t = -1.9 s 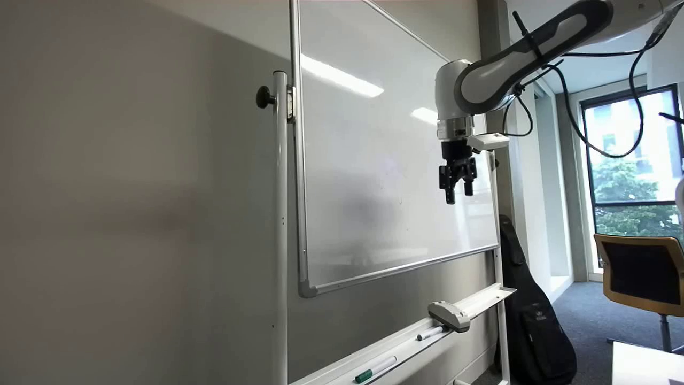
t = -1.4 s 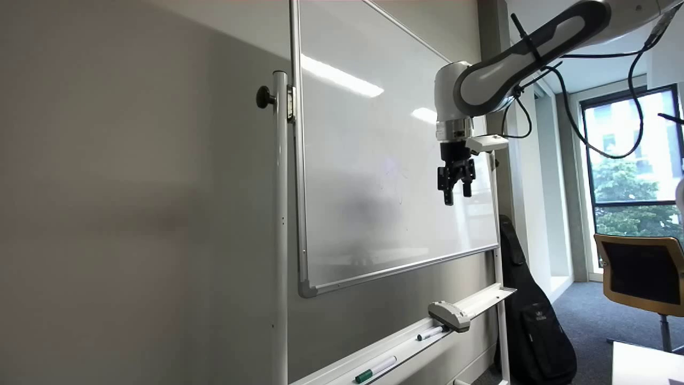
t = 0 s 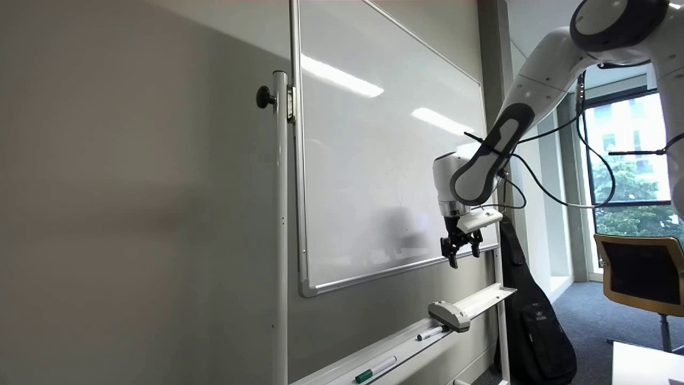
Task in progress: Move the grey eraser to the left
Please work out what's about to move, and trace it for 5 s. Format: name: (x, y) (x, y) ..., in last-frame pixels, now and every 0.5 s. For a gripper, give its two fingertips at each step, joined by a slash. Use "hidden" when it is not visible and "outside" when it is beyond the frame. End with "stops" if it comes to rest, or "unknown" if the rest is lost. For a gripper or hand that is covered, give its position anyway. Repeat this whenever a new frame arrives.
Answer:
grey eraser: (449, 317) (449, 317) (449, 317) (449, 317) (449, 317) (449, 317) (450, 318) (457, 317) (467, 313) (460, 316) (447, 326)
gripper: (475, 257)/(455, 268) (476, 278)/(457, 288) (477, 281)/(458, 291) (471, 304)/(452, 313) (463, 306)/(444, 314) (463, 310)/(447, 319) (463, 316)/(453, 323) (471, 315)/(460, 321) (482, 311)/(471, 317) (477, 311)/(465, 317) (461, 323)/(451, 331)

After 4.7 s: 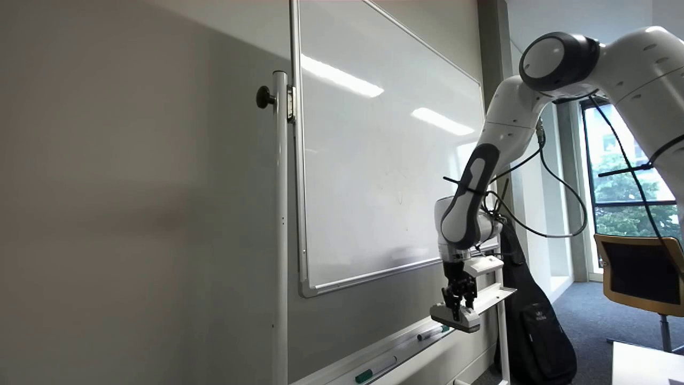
grey eraser: (455, 318) (439, 334) (425, 340) (407, 346) (395, 361) (379, 364) (370, 366) (363, 367) (357, 368) (349, 371) (340, 373)
gripper: (470, 315)/(459, 321) (455, 331)/(445, 338) (442, 337)/(433, 344) (423, 343)/(415, 350) (415, 360)/(407, 369) (394, 362)/(382, 371) (393, 375)/outside (383, 373)/(369, 382) (376, 372)/(361, 380) (371, 378)/outside (361, 379)/outside

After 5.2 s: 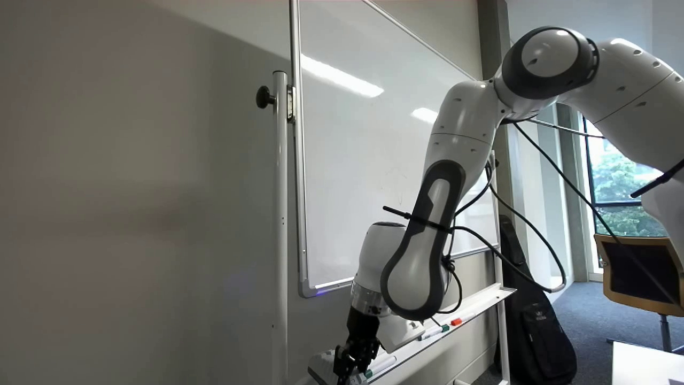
grey eraser: (337, 374) (338, 371) (339, 367) (340, 364) (340, 364) (338, 362) (342, 361) (348, 365) (349, 371) (345, 377) (342, 377)
gripper: (358, 380)/outside (345, 369)/(327, 377) (351, 362)/(334, 369) (357, 365)/(340, 374) (357, 365)/(340, 375) (354, 362)/(337, 373) (359, 360)/(342, 373) (367, 360)/(350, 376) (368, 371)/outside (364, 374)/outside (362, 376)/outside

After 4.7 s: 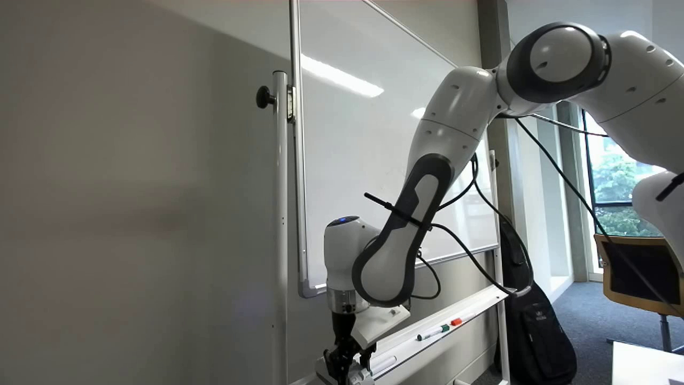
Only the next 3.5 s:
grey eraser: (344, 378) (339, 376) (331, 372) (332, 375) (338, 371) stops
gripper: (363, 375)/outside (358, 376)/outside (350, 374)/(330, 384) (357, 370)/outside (369, 357)/(341, 373) (377, 330)/(351, 346) (402, 320)/(377, 337) (418, 316)/(395, 334)

